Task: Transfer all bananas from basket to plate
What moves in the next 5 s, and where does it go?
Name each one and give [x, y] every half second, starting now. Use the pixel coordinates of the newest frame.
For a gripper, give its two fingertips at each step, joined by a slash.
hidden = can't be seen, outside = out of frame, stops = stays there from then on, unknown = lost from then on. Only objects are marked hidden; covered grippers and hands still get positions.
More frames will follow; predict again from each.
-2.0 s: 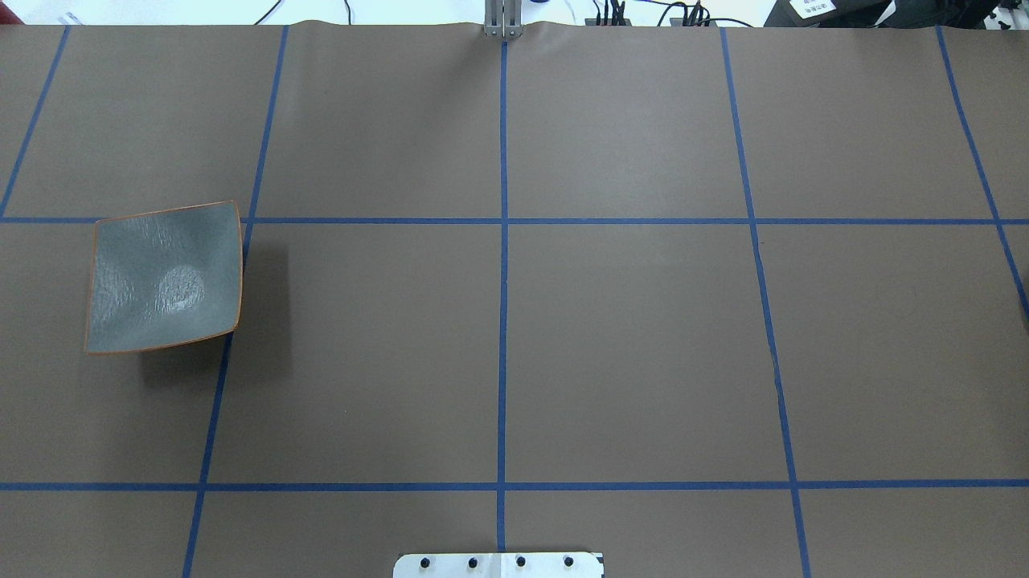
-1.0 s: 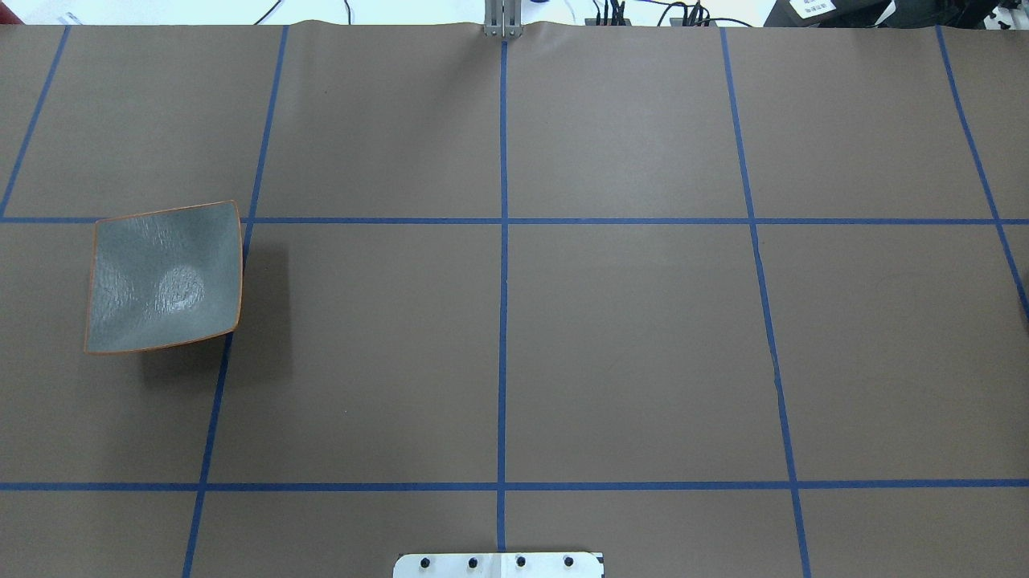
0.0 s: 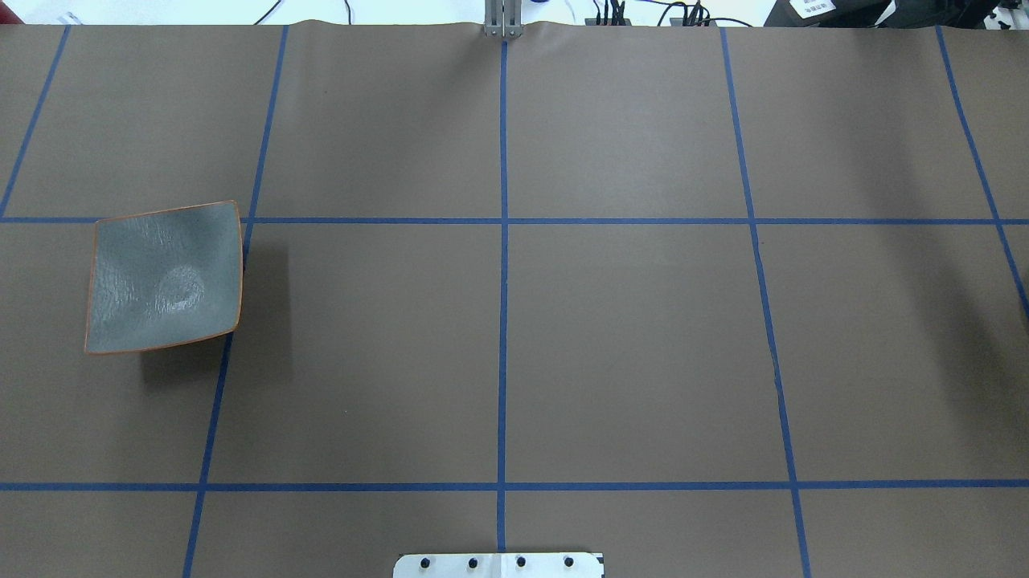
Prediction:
yellow banana: hidden [900, 116] [696, 176] [637, 199] [578, 221] [553, 221] [545, 215] [545, 219] [545, 220] [548, 220] [490, 223]
robot's left gripper: outside [54, 96]/[118, 102] [249, 133]/[311, 117] [342, 148]/[399, 104] [433, 186]/[490, 127] [487, 224]/[546, 165] [499, 238]/[558, 181] [509, 251]/[565, 198] [525, 257]/[575, 213] [538, 260]/[565, 238] [533, 261]/[559, 240]
robot's right gripper: outside [870, 67]/[896, 80] [697, 126]/[722, 141] [588, 168]/[614, 184] [568, 172]/[593, 188] [558, 152]/[583, 171] [556, 150]/[581, 170] [555, 152]/[580, 172] [557, 153]/[582, 173] [551, 149]/[587, 177] [549, 124]/[612, 178]

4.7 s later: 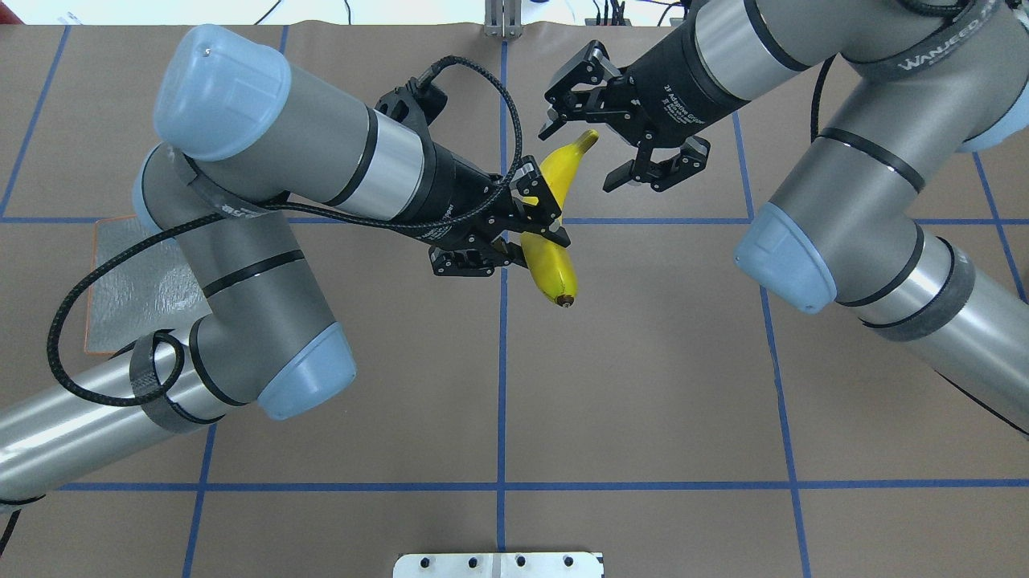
yellow banana: [551, 220] [441, 225] [331, 230] [206, 225] [179, 230] [153, 243] [153, 261] [154, 276] [173, 259] [160, 265] [156, 268]
robot's left gripper: [538, 261]/[564, 240] [503, 265]/[528, 244] [321, 272]/[340, 252] [206, 262]/[223, 240] [183, 263]/[199, 242] [152, 277]/[170, 258] [133, 284]/[168, 247] [117, 262]/[165, 221] [86, 186]/[150, 155] [90, 172]/[158, 145] [100, 170]/[167, 143]
robot's right gripper: [545, 137]/[601, 182] [572, 103]/[634, 159] [636, 80]/[694, 135] [669, 78]/[726, 130] [672, 78]/[729, 130] [672, 77]/[729, 129] [679, 73]/[735, 125] [732, 70]/[788, 117] [861, 95]/[922, 119] [994, 133]/outside outside

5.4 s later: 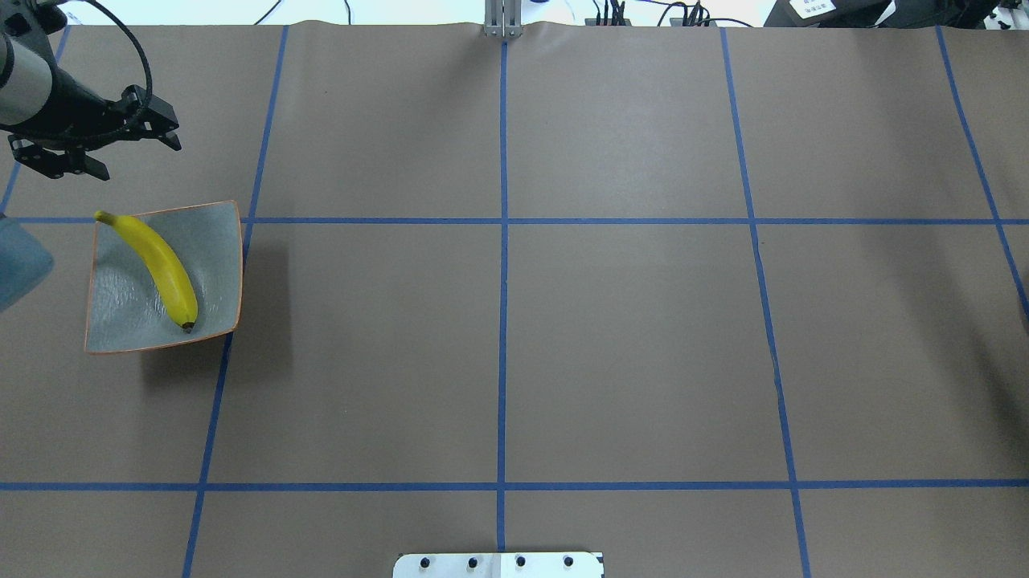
robot's left gripper: [108, 172]/[175, 146] [120, 180]/[187, 154] [127, 180]/[191, 154] [138, 183]/[199, 157] [139, 185]/[201, 159] [138, 186]/[200, 159] [140, 184]/[201, 158] stops

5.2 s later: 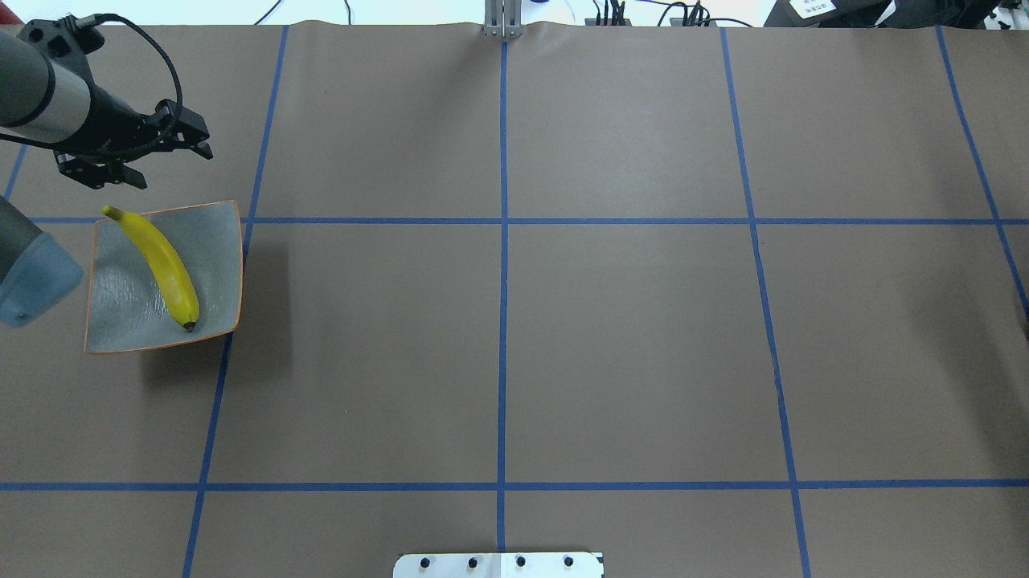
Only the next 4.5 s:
yellow banana: hidden hidden hidden hidden hidden hidden hidden [654, 177] [589, 203] [559, 226]
robot's left gripper: [146, 181]/[207, 154] [152, 184]/[212, 157] [155, 191]/[216, 164] [159, 197]/[219, 169] [172, 189]/[232, 162] [199, 170]/[258, 142] [280, 166]/[337, 133] [360, 187]/[417, 158] [442, 222]/[501, 200] [482, 235]/[542, 216]
robot's right gripper: outside outside outside outside outside [935, 165]/[966, 156] [750, 204]/[780, 195] [642, 249]/[671, 238] [579, 277]/[608, 262] [559, 297]/[587, 281]

